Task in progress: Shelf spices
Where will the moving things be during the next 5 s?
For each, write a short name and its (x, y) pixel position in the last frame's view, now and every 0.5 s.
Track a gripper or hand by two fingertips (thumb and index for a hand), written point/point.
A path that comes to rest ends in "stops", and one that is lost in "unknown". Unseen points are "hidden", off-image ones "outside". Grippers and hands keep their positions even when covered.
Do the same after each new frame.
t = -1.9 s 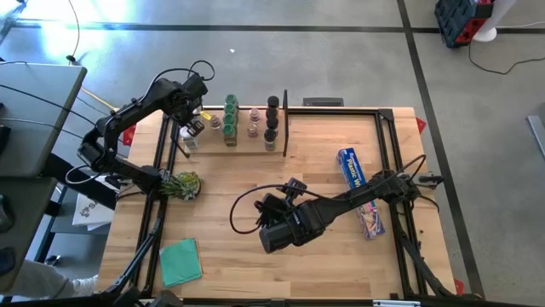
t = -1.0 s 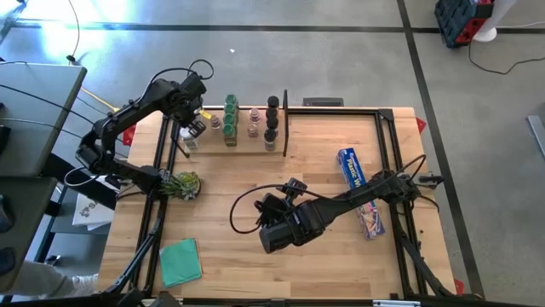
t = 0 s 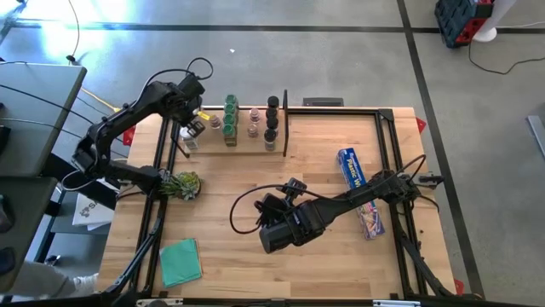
robot's left gripper: (186, 119)/(186, 119) (182, 121)/(182, 121) (187, 120)/(187, 120) (190, 123)/(190, 123) (193, 118)/(193, 118) (190, 130)/(190, 130) (185, 118)/(186, 118) (186, 115)/(189, 117) (185, 113)/(188, 115) (186, 116)/(189, 117) (190, 119)/(193, 121)
robot's right gripper: (266, 207)/(276, 189) (266, 207)/(276, 189) (266, 207)/(276, 189) (266, 207)/(276, 188) (266, 206)/(276, 188) (256, 212)/(264, 193) (250, 216)/(257, 196) stops

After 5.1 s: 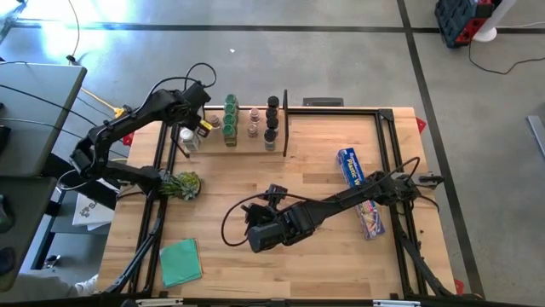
human hand: outside outside outside outside outside outside (167, 274)/(152, 267) (169, 271)/(155, 263) (169, 278)/(156, 268) (169, 280)/(157, 270) (166, 292)/(154, 283)
robot's left gripper: (189, 119)/(192, 121) (192, 126)/(194, 127) (197, 127)/(198, 128) (198, 123)/(198, 124) (199, 121)/(200, 121) (199, 86)/(199, 86) (197, 77)/(197, 77) (197, 88)/(197, 88) (194, 95)/(194, 95) (194, 97)/(194, 97) (196, 93)/(196, 93)
robot's right gripper: (251, 218)/(259, 198) (252, 217)/(259, 197) (252, 217)/(259, 197) (252, 218)/(259, 198) (252, 218)/(259, 198) (250, 217)/(257, 197) (249, 199)/(256, 180) (255, 198)/(259, 179) stops

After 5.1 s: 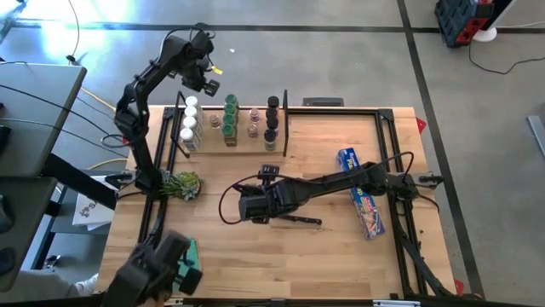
robot's left gripper: (196, 91)/(196, 91) (203, 114)/(203, 114) (189, 147)/(189, 147) (186, 152)/(186, 152) (188, 143)/(188, 143) (190, 139)/(190, 139) (198, 140)/(198, 140) (203, 126)/(203, 126) stops
robot's right gripper: (254, 197)/(258, 178) (255, 198)/(259, 179) (254, 202)/(257, 182) (254, 209)/(257, 189) stops

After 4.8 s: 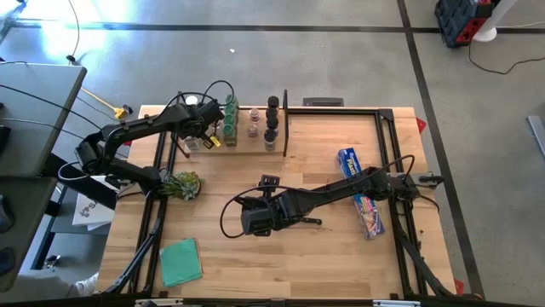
robot's left gripper: (198, 125)/(198, 125) (205, 118)/(205, 118) (202, 107)/(202, 107) (200, 110)/(200, 110) (202, 112)/(202, 112) (211, 122)/(211, 122) (208, 136)/(208, 136) (200, 137)/(200, 137) (195, 126)/(195, 126) stops

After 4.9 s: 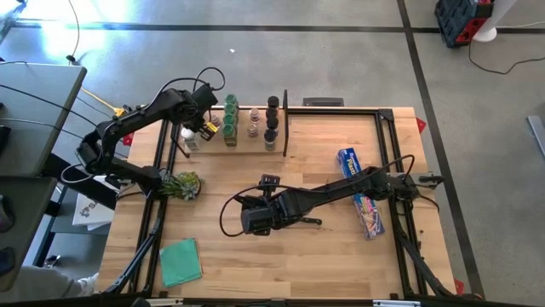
robot's left gripper: (195, 124)/(195, 124) (196, 120)/(196, 120) (204, 123)/(204, 123) (203, 126)/(203, 126) (202, 115)/(202, 115) (200, 111)/(200, 111) stops

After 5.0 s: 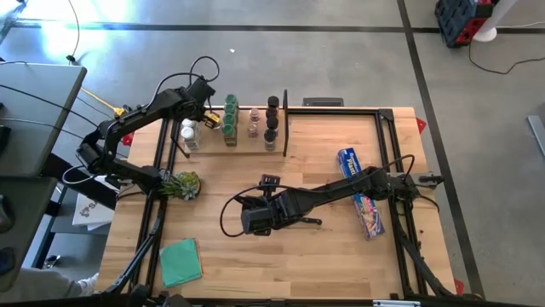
robot's left gripper: (198, 111)/(198, 111) (190, 106)/(190, 106) (187, 112)/(187, 112) (189, 112)/(189, 112) (189, 112)/(189, 112) (187, 108)/(187, 108) (188, 109)/(188, 109) (190, 110)/(190, 110) (192, 103)/(192, 103) stops

